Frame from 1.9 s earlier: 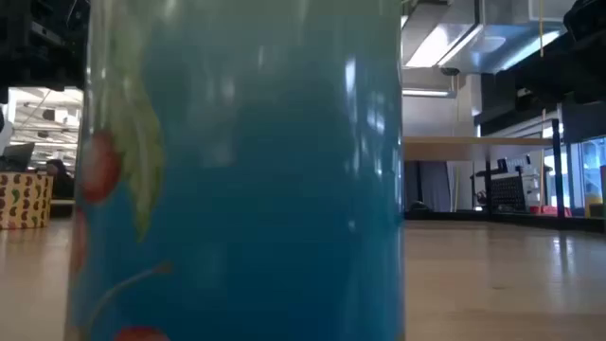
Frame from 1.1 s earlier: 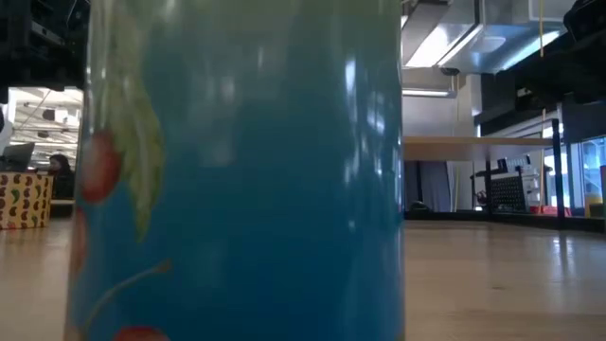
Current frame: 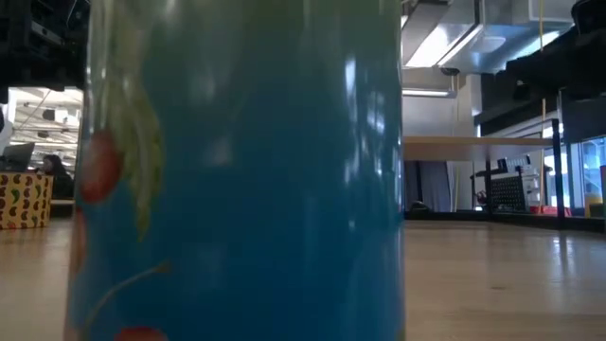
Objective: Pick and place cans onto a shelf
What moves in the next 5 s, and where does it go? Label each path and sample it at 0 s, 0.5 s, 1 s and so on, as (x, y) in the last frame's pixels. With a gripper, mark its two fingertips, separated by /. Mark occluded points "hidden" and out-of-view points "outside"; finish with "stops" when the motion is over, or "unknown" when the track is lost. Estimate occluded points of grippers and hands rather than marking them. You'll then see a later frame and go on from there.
robot's left gripper: (161, 57)/(161, 57) (166, 61)/(166, 61) (165, 57)/(165, 57) (175, 63)/(175, 63) (172, 58)/(172, 58) stops
robot's right gripper: (516, 62)/(507, 65) (499, 22)/(493, 29) (483, 27)/(483, 27) (455, 32)/(454, 34) (393, 43)/(388, 49) (317, 86)/(313, 88) (304, 137)/(297, 136) (304, 148)/(297, 146) (301, 160)/(294, 158) (294, 164)/(293, 164) (295, 140)/(295, 140)

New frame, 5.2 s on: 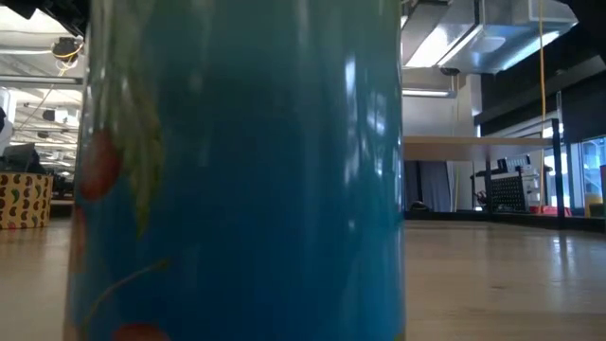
yellow and red labelled can: hidden hidden hidden hidden hidden (463, 81) (470, 111) (475, 119) (471, 121) stops
robot's right gripper: (292, 112)/(292, 112) (314, 39)/(314, 39) (351, 24)/(351, 24) outside (432, 10)/(432, 10) (458, 59)/(458, 59) (458, 97)/(458, 97) (465, 101)/(465, 101) (459, 110)/(459, 110) (455, 103)/(455, 103) (451, 101)/(452, 101)

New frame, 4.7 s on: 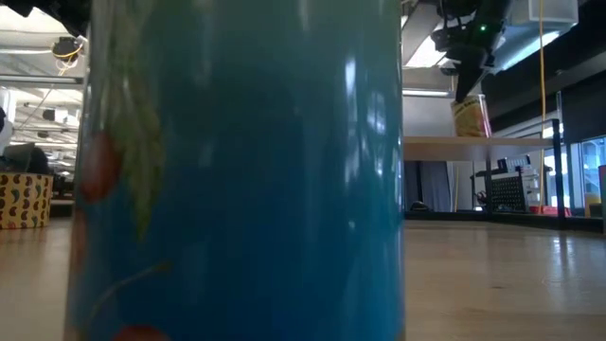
robot's left gripper: (180, 64)/(180, 64) (182, 62)/(182, 62) (184, 58)/(184, 58) (184, 58)/(184, 58) (184, 58)/(184, 58) (184, 58)/(184, 58) (184, 58)/(184, 58) (184, 58)/(184, 58) (184, 58)/(184, 58) (210, 9)/(210, 9) (210, 34)/(210, 34)
robot's right gripper: (456, 102)/(456, 102) (454, 102)/(454, 102) (455, 103)/(455, 103) (454, 104)/(456, 104) (453, 99)/(455, 99) (444, 78)/(444, 78) (449, 101)/(449, 102) (455, 103)/(455, 103) (448, 97)/(448, 97) (424, 50)/(425, 50) (425, 19)/(425, 19)

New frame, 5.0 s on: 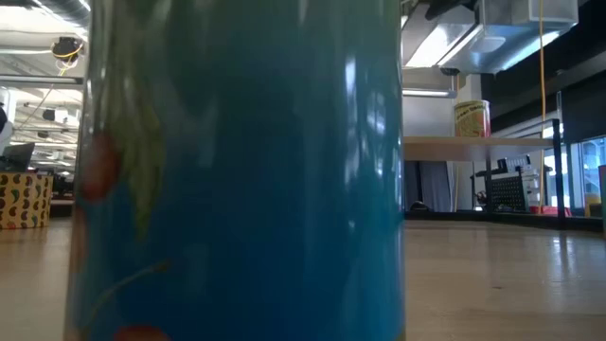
robot's left gripper: (210, 34)/(210, 34) (232, 70)/(232, 70) (245, 77)/(245, 77) (241, 79)/(241, 79) (248, 88)/(247, 89) (257, 149)/(257, 149) (261, 152)/(261, 152) (261, 151)/(261, 152) (260, 152)/(259, 153) (259, 166)/(258, 167) (257, 167)/(256, 168)

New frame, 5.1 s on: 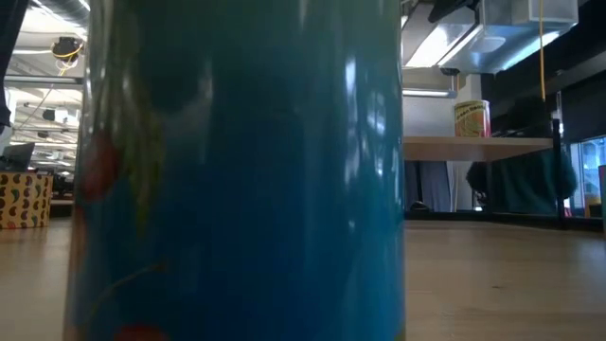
robot's left gripper: (258, 167)/(258, 168) (264, 163)/(263, 164) (262, 164)/(262, 164) (264, 165)/(263, 166) (264, 166)/(264, 167) (263, 172)/(263, 173) (267, 168)/(266, 168) (267, 117)/(267, 117) (289, 43)/(289, 43) (322, 11)/(322, 11) (326, 66)/(326, 66)

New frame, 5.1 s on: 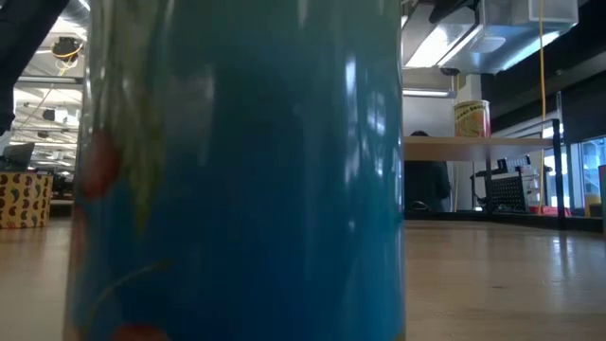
robot's left gripper: (323, 75)/(323, 75) (325, 77)/(325, 77) (324, 65)/(324, 65) (325, 78)/(325, 78) (332, 75)/(332, 75) (331, 75)/(331, 75) (331, 75)/(331, 75) (330, 75)/(330, 75) (334, 73)/(333, 73) (331, 72)/(331, 73) (324, 53)/(324, 53)

